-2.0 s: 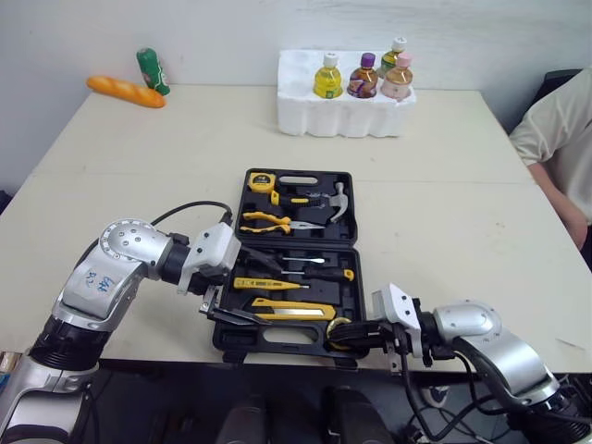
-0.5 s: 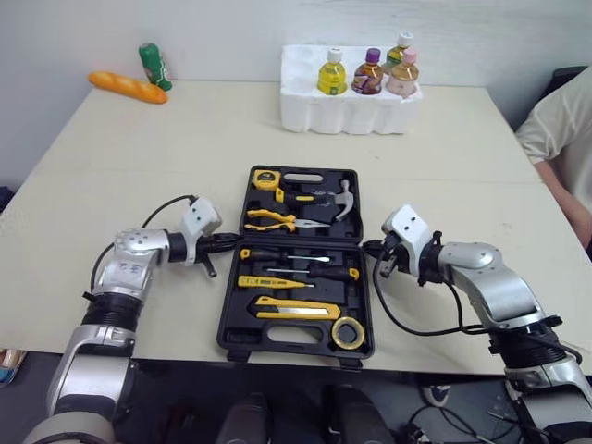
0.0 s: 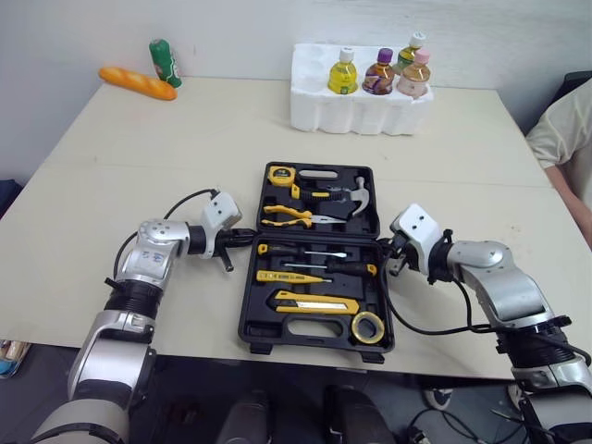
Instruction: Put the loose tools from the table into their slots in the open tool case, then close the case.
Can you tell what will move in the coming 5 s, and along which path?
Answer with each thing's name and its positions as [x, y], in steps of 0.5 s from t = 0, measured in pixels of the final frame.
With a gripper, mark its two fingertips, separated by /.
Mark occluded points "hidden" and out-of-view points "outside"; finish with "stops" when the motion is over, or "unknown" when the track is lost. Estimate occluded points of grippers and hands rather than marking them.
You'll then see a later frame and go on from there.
black tool case: [317, 258] [308, 255] [308, 255] [308, 255] [308, 255] [310, 257] [316, 253] [313, 224] [303, 224] [305, 249] [308, 263]
yellow tape roll: [367, 327] [359, 324] [359, 324] [359, 324] [359, 324] [361, 324] [371, 320] [360, 305] [339, 298] hidden hidden
left gripper: [257, 238]/[257, 233] [234, 232]/[224, 224] [264, 216]/[259, 210] [265, 214]/[260, 209] [266, 215]/[261, 211] [268, 220]/[263, 215] [271, 222]/[267, 218] [264, 197]/[260, 191] [249, 196]/[244, 191] [217, 246]/[202, 228] [217, 245]/[203, 228]
right gripper: [376, 245]/[377, 241] [406, 231]/[420, 216] [366, 215]/[369, 210] [361, 214]/[363, 209] [356, 218]/[358, 213] [351, 223]/[353, 217] [351, 222]/[353, 216] [366, 204]/[369, 199] [364, 211]/[374, 203] [389, 299]/[397, 272] [388, 349]/[393, 324]

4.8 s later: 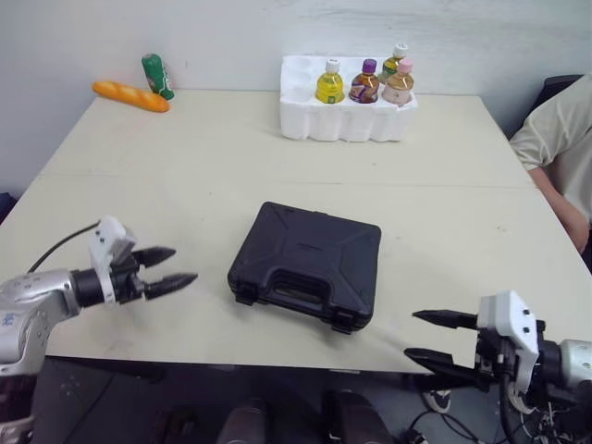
black tool case: [306, 264] [310, 262] [314, 261] [339, 267] [352, 274] [354, 277] [356, 278] [356, 280] [353, 280] [346, 279] [348, 278]
left gripper: [198, 276]/[177, 251] [245, 199]/[241, 194] [272, 198]/[269, 193] [277, 221]/[274, 216] [277, 257]/[276, 252] [317, 254]/[316, 249] [381, 222]/[379, 217] [412, 243]/[411, 238] [413, 251]/[413, 247] [410, 249]/[410, 245] [391, 251]/[390, 246]
right gripper: [404, 352]/[412, 314] [364, 345]/[364, 339] [357, 341]/[358, 336] [387, 325]/[388, 319] [406, 305]/[407, 300] [422, 293]/[423, 288] [446, 285]/[448, 280] [440, 274]/[442, 270] [429, 265]/[431, 261] [418, 261]/[420, 257] [433, 275]/[435, 270]

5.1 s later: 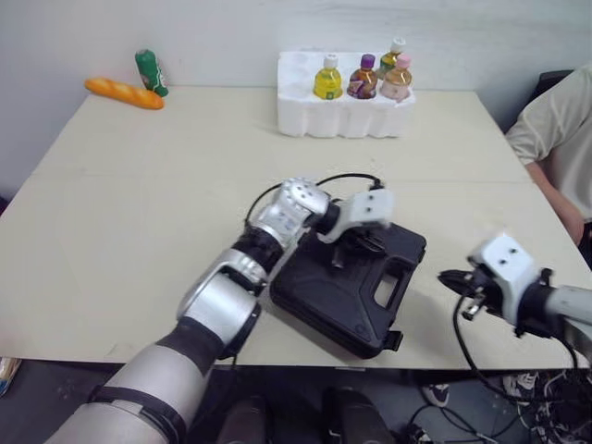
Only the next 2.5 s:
left gripper: [386, 252]/[385, 247] [380, 293]/[382, 289] [375, 325]/[379, 321] [372, 321]/[376, 317] [361, 306]/[366, 297] [319, 268]/[327, 241]
right gripper: [438, 278]/[439, 274] [410, 318]/[412, 313] [388, 348]/[390, 344] [386, 341]/[388, 337] [398, 331]/[403, 320] [431, 322]/[449, 285]

